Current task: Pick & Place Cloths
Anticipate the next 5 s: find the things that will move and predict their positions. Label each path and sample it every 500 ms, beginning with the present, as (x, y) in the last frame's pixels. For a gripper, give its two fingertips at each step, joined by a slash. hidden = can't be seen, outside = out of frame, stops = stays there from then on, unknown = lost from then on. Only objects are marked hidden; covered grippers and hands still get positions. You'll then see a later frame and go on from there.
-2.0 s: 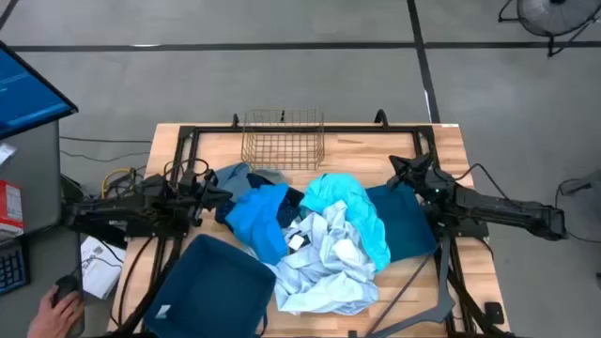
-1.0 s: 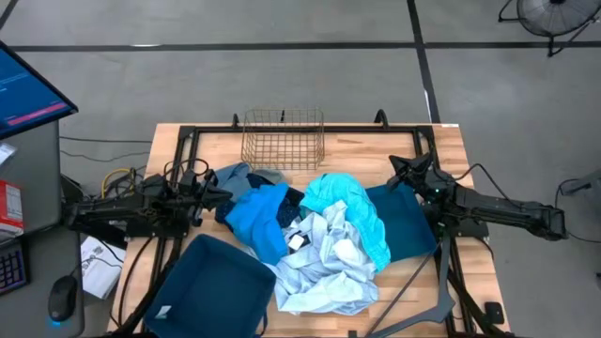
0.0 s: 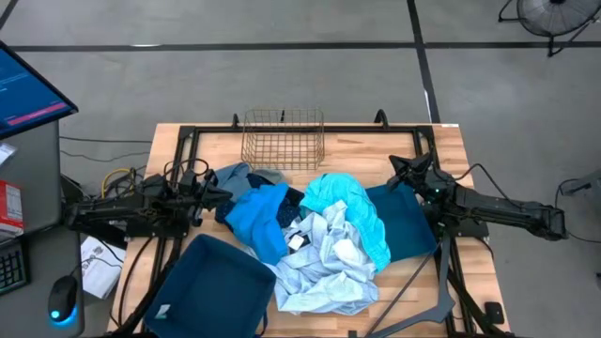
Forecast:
turquoise shorts with white lining: (351, 214) (351, 214) (351, 214) (351, 214) (351, 214) (348, 207) (344, 198) (340, 190) (306, 129) (285, 92) (281, 103)
robot's right gripper: (390, 155)/(390, 155) (391, 150)/(391, 150) (391, 144)/(391, 143) (371, 152)/(383, 142) (337, 181)/(349, 167) (338, 193)/(346, 180) (339, 182)/(339, 182) (326, 128)/(326, 128) (321, 41)/(321, 41) outside (278, 25)/(278, 25)

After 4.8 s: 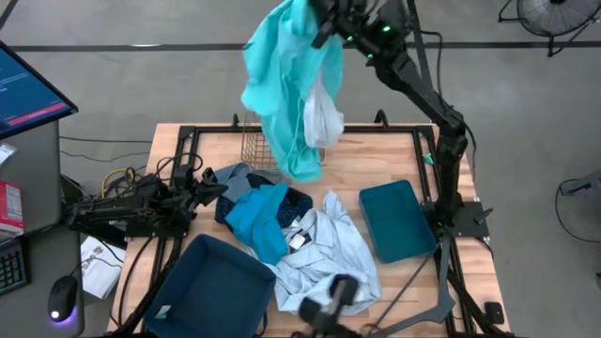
turquoise shorts with white lining: (295, 86) (261, 127) (274, 144) (279, 150) (279, 151) (279, 151) (277, 151) stops
robot's right gripper: outside (257, 63)/(257, 63) (279, 100)/(279, 100) (293, 132)/(293, 131) (302, 116)/(307, 100) (313, 147)/(316, 128) (302, 165)/(305, 147) (304, 156)/(304, 154) (289, 104)/(289, 103) (300, 130)/(300, 130) (299, 131)/(301, 126)

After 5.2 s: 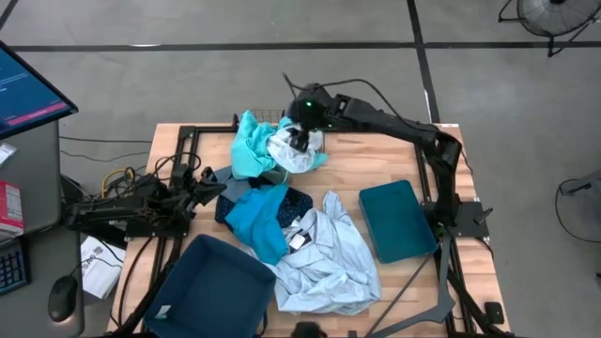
turquoise shorts with white lining: (277, 146) (276, 145) (276, 144) (277, 144) (282, 140) (281, 143) (281, 143) (282, 143) (286, 143) stops
robot's right gripper: (286, 129)/(292, 115) (252, 163)/(255, 141) (256, 166)/(258, 150) (258, 146)/(259, 146) (295, 118)/(295, 118) (295, 147)/(295, 147) (291, 135)/(294, 125) (257, 141)/(263, 124) (284, 145)/(286, 140) (300, 139)/(300, 138) (298, 137)/(299, 135)

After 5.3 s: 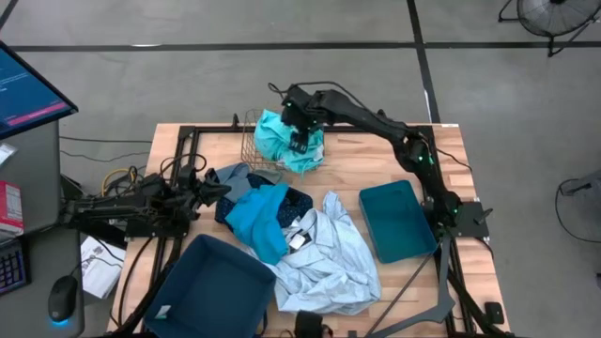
robot's right gripper: (295, 136)/(300, 125) (312, 165)/(311, 148) (303, 180)/(298, 163) (293, 174)/(290, 158) (294, 167)/(292, 152) (297, 162)/(297, 161) (299, 144)/(299, 144) (303, 151)/(303, 151) (300, 141)/(302, 137) (303, 166)/(301, 150) (307, 168)/(302, 152)

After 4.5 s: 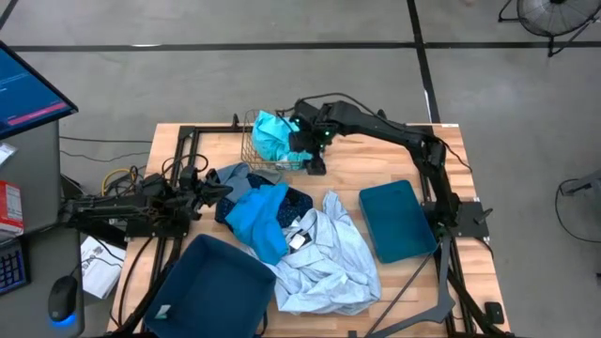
robot's right gripper: (303, 166)/(301, 150) (307, 168)/(302, 152) (315, 167)/(311, 155) (310, 163)/(309, 161) (306, 163)/(305, 160) (300, 162)/(299, 155) (300, 144)/(300, 144) (297, 149)/(296, 147) (296, 171)/(292, 157) (299, 168)/(295, 153) (301, 166)/(299, 159)

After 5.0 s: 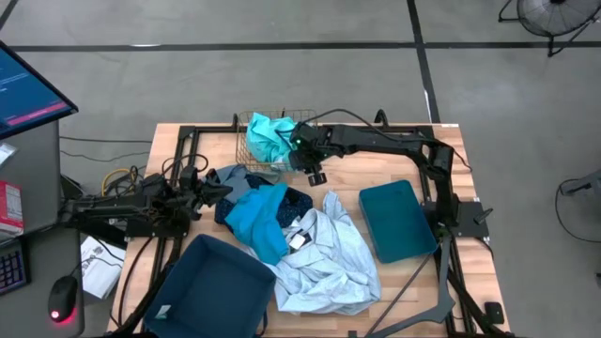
robot's right gripper: (301, 166)/(299, 159) (300, 162)/(300, 161) (299, 165)/(299, 164) (299, 165)/(299, 164) (301, 164)/(301, 162) (302, 161)/(302, 159) (291, 168)/(289, 163) (294, 188)/(288, 176) (300, 183)/(294, 173) (305, 170)/(304, 168) (297, 152)/(297, 152)

